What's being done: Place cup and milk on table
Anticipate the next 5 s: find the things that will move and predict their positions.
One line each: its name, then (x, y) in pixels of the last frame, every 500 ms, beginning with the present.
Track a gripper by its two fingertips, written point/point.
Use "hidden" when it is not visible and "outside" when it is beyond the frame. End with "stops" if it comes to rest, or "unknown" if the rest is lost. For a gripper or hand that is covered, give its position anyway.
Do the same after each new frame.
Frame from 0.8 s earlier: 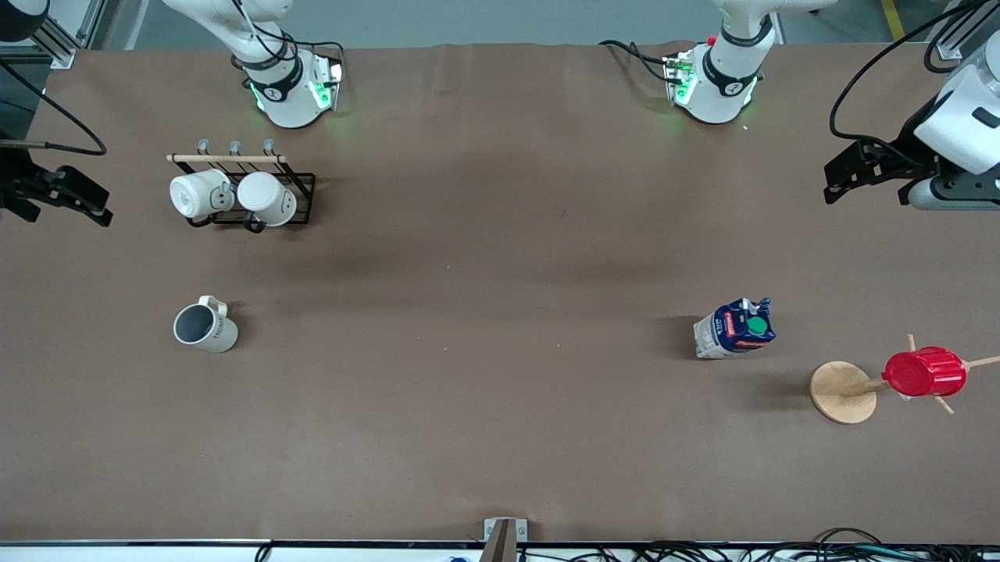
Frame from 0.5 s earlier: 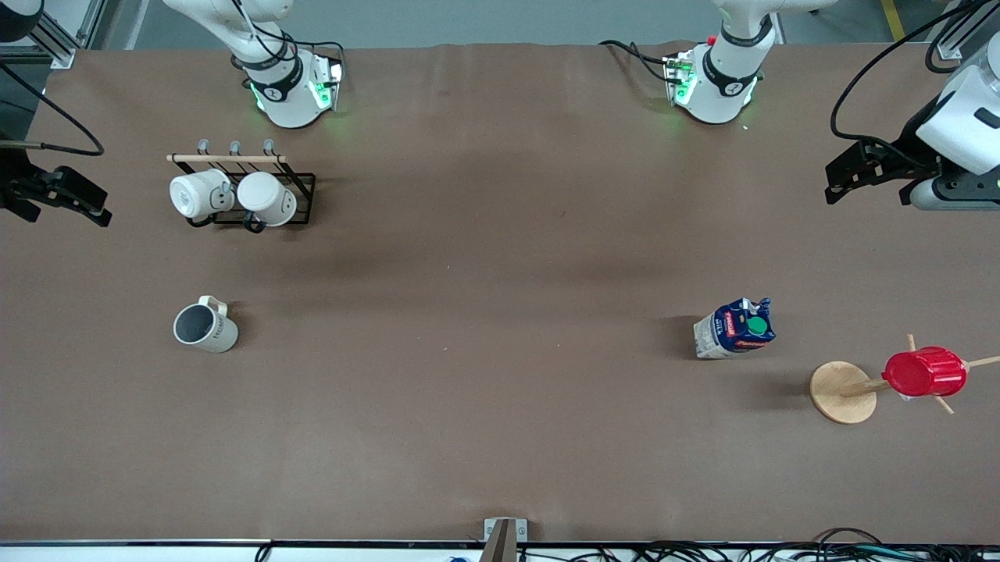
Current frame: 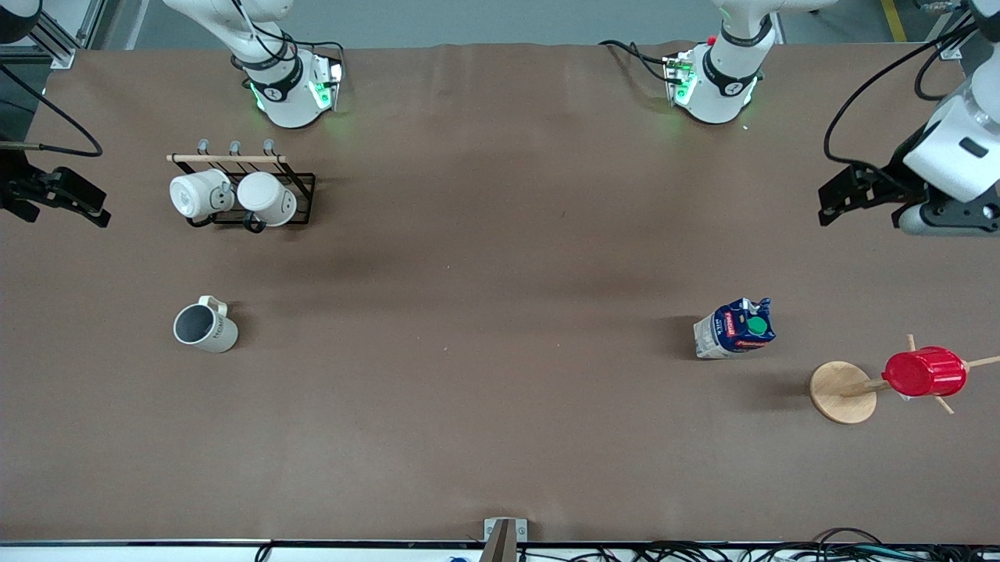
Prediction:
grey mug: (205, 325) (205, 325) (205, 325) (205, 325) (205, 325) (205, 325) (205, 325) (208, 325) (216, 323) (276, 319) (392, 311)
blue and white milk carton: (733, 329) (733, 329) (733, 329) (733, 329) (733, 329) (733, 329) (733, 329) (729, 329) (722, 330) (706, 329) (679, 325)
robot's left gripper: (822, 222)/(889, 224) (787, 272)/(848, 274) (764, 294)/(818, 292) (741, 307)/(791, 303) (730, 318)/(778, 315) (729, 321)/(775, 318) (737, 322)/(768, 319) (734, 321)/(754, 320) (725, 320)/(745, 320) (717, 322)/(737, 322) (683, 312)/(705, 312)
robot's right gripper: (39, 217)/(104, 222) (38, 217)/(104, 222) (39, 225)/(103, 230) (72, 282)/(123, 288) (116, 313)/(157, 318) (146, 321)/(182, 325) (174, 322)/(202, 325) (192, 324)/(196, 324) (193, 323)/(196, 323) (235, 326)/(237, 326) (376, 307)/(378, 308)

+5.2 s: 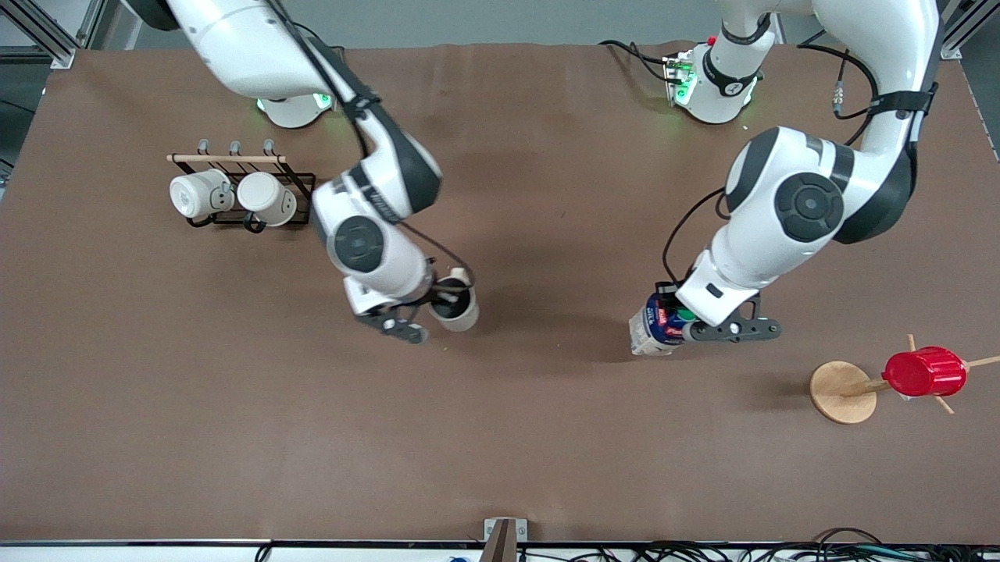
grey mug: (453, 303) (474, 304) (478, 311) stops
blue and white milk carton: (661, 323) (617, 311) (585, 299) (559, 294) (540, 295) stops
robot's left gripper: (665, 309)/(687, 308) (622, 295)/(643, 294) (587, 282)/(608, 280) (556, 278)/(577, 277) (535, 281)/(555, 280) (526, 282)/(545, 280) (518, 289)/(553, 286) (581, 306)/(634, 295) (733, 263)/(797, 248) (839, 216)/(907, 213) (833, 174)/(900, 173)
robot's right gripper: (439, 296)/(441, 297) (466, 298)/(468, 299) (457, 308)/(464, 309) (423, 316)/(463, 320) (255, 311)/(310, 321) (79, 274)/(140, 286) (53, 240)/(115, 248) (57, 231)/(122, 234) (44, 230)/(112, 232) stops

